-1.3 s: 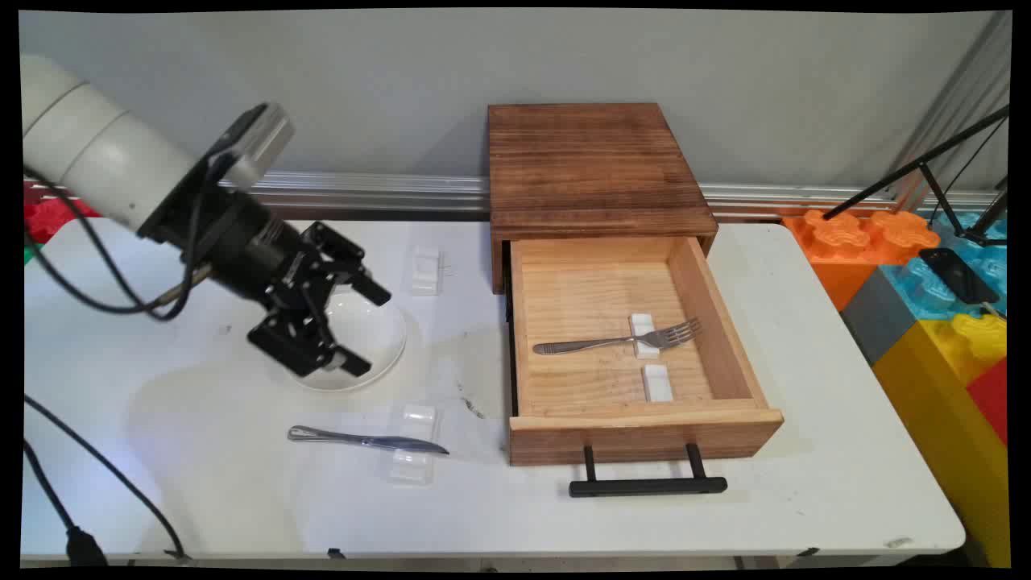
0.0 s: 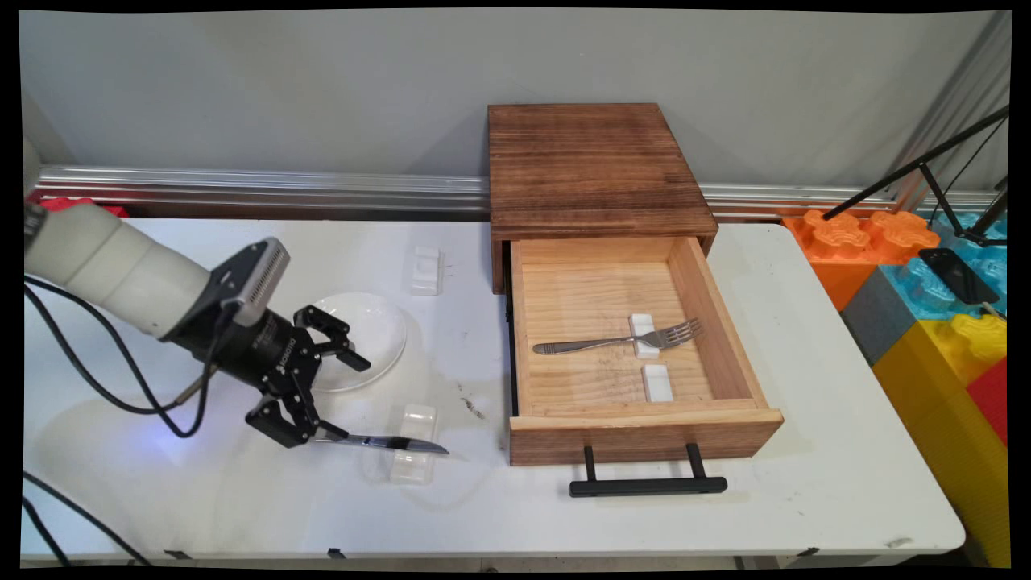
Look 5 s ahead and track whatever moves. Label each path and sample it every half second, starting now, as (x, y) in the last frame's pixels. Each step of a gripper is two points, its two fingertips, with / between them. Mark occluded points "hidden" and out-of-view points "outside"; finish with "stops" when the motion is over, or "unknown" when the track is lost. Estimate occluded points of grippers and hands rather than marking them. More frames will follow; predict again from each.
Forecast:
silver table knife: (369, 441) (369, 441) (369, 441) (369, 441) (368, 441) (365, 441) (359, 427) (356, 397) (381, 354) (447, 330) (513, 306)
black robot gripper: (367, 367)/(345, 437) (374, 383)/(352, 451) (382, 395)/(360, 463) (389, 404)/(366, 467) (384, 429)/(375, 453) (379, 437)/(374, 448) (374, 422)/(369, 433) (371, 392)/(366, 404) (397, 351)/(392, 363) (460, 327)/(459, 338) (523, 303)/(526, 314)

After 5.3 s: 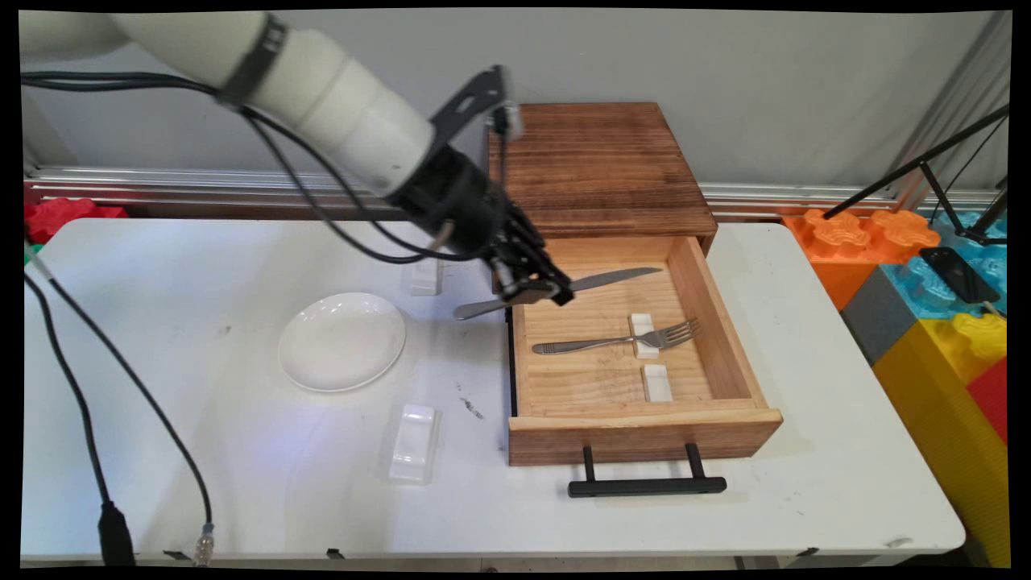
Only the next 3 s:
silver table knife: (557, 290) (619, 302) (643, 319) (644, 342) (638, 355) (632, 368) (625, 380)
black robot gripper: (565, 287)/(570, 298) (627, 299)/(631, 311) (651, 317)/(656, 329) (651, 339)/(656, 350) (644, 352)/(648, 363) (636, 364)/(641, 376) (628, 377)/(633, 388)

